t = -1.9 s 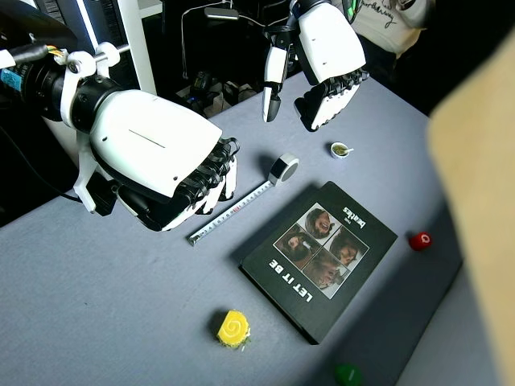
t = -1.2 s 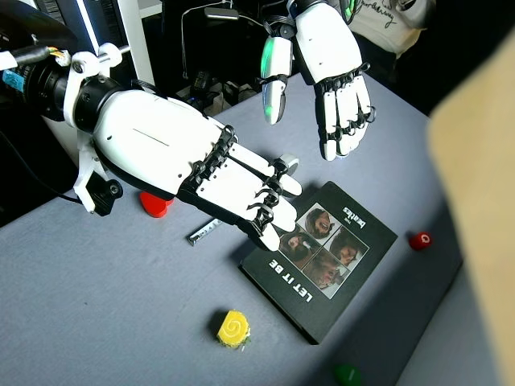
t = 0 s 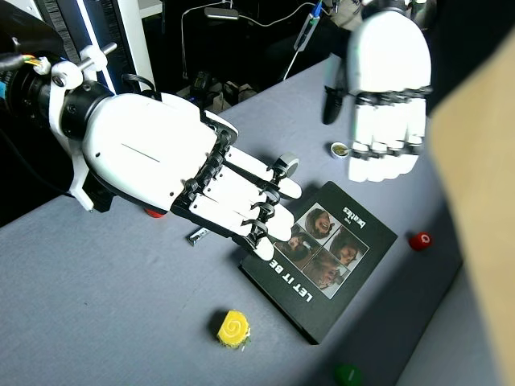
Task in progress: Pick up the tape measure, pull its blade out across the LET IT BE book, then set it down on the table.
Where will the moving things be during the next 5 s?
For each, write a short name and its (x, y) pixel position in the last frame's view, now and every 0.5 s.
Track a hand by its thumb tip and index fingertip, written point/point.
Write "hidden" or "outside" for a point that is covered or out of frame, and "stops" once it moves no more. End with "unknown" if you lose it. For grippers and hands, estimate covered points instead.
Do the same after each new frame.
left robot hand: (237, 137)/(300, 194) (246, 113)/(313, 166) (239, 125)/(297, 187) (239, 121)/(297, 184) (239, 121)/(295, 186) (238, 129)/(292, 192) (239, 127)/(294, 191) (240, 124)/(296, 187) (241, 122)/(298, 184) stops
right robot hand: (327, 123)/(356, 180) (322, 109)/(374, 142) (304, 122)/(354, 171) (294, 121)/(350, 163) (274, 120)/(334, 157) (258, 126)/(304, 161) (263, 134)/(305, 164) (270, 144)/(308, 173) (267, 150)/(302, 178) (272, 152)/(305, 181) (272, 156)/(301, 183)

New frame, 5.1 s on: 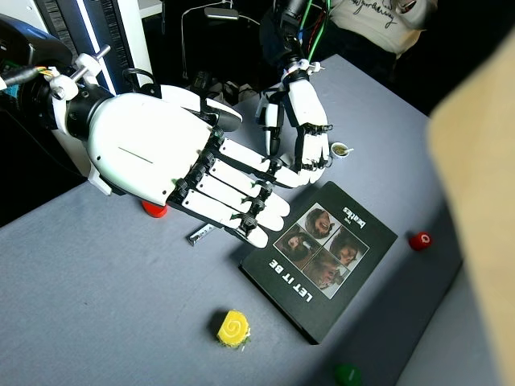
grey tape measure: (282, 170) (282, 170) (280, 165) (290, 159) (308, 155) (336, 160) (365, 164) (379, 163) (384, 162) stops
left robot hand: (241, 121)/(299, 183) (241, 121)/(299, 183) (242, 119)/(301, 179) (245, 122)/(304, 181) (253, 134)/(308, 187) (274, 171)/(313, 208) (295, 208)/(319, 229) (313, 227)/(330, 241) (326, 236)/(342, 249) (332, 238)/(348, 252) (335, 240)/(350, 254)
right robot hand: (272, 157)/(300, 183) (273, 159)/(299, 184) (272, 157)/(293, 175) (283, 152)/(300, 172) (300, 149)/(315, 172) (326, 154)/(344, 177) (353, 160)/(374, 182) (365, 160)/(388, 180) (369, 160)/(393, 179) stops

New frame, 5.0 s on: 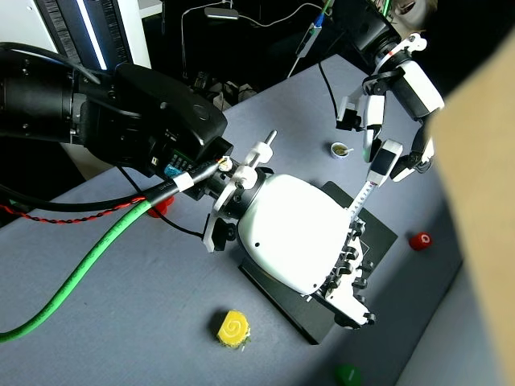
left robot hand: (335, 240)/(350, 254) (334, 240)/(348, 252) (333, 240)/(346, 250) (332, 240)/(343, 248) (326, 240)/(338, 248) (313, 244)/(326, 255) (297, 253)/(312, 266) (280, 268)/(295, 281) (261, 286)/(277, 299) (241, 303)/(258, 318) (239, 303)/(256, 317)

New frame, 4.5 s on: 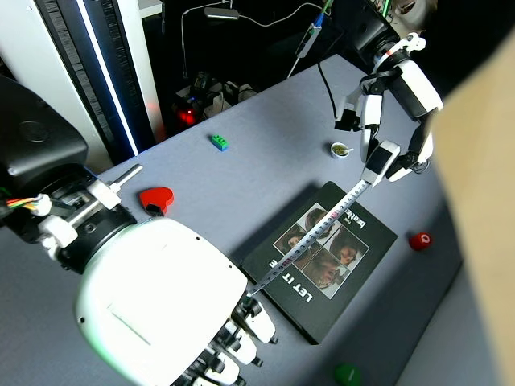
grey tape measure: (380, 162) (379, 163) (377, 163) (375, 164) (381, 163) (392, 164) (389, 170) (385, 173) (391, 175) (385, 178) (387, 180)
left robot hand: (241, 303)/(258, 318) (239, 303)/(256, 317) (237, 302)/(254, 316) (240, 288)/(267, 329) (265, 213)/(330, 285) (261, 133)/(335, 187) (247, 105)/(319, 148) (242, 103)/(312, 144) stops
right robot hand: (365, 161)/(389, 179) (364, 161)/(388, 179) (364, 161)/(387, 179) (361, 161)/(384, 180) (367, 160)/(390, 179) (376, 160)/(401, 178) (374, 165)/(398, 183) (372, 168)/(394, 186) (377, 170)/(398, 188) (371, 175)/(392, 191) (373, 176)/(394, 192)

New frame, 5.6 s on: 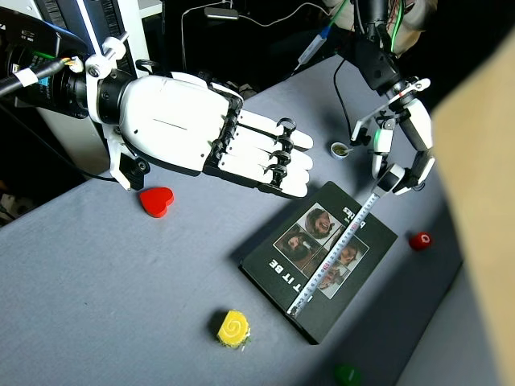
grey tape measure: (389, 180) (393, 169) (387, 155) (337, 133) (334, 142) (330, 150) (335, 153) (332, 156) (330, 162) (330, 166) (330, 170)
left robot hand: (242, 103)/(312, 144) (245, 103)/(317, 146) (247, 105)/(321, 148) (244, 109)/(318, 152) (241, 111)/(313, 154) (238, 113)/(307, 156) (238, 113)/(307, 156) (238, 113)/(307, 156) (238, 116)/(301, 157) (236, 124)/(285, 161) (234, 132)/(269, 164)
right robot hand: (376, 178)/(396, 193) (379, 165)/(401, 182) (372, 150)/(395, 169) (327, 129)/(342, 150) (323, 137)/(340, 157) (320, 145)/(337, 163) (324, 150)/(341, 167) (321, 153)/(339, 170) (328, 153)/(352, 172) (351, 146)/(381, 168) (373, 139)/(411, 165)

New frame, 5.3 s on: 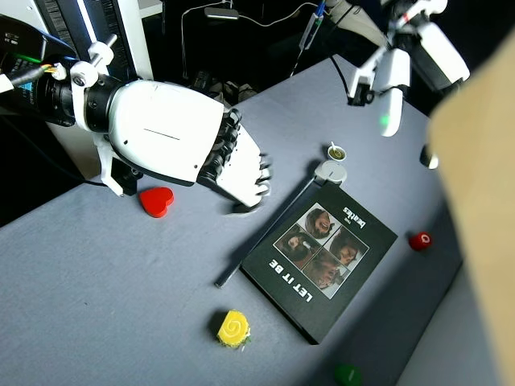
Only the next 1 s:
left robot hand: (233, 137)/(259, 166) (233, 141)/(252, 162) (233, 145)/(245, 159)
right robot hand: (386, 135)/(428, 163) (334, 135)/(363, 136) (292, 134)/(311, 115)

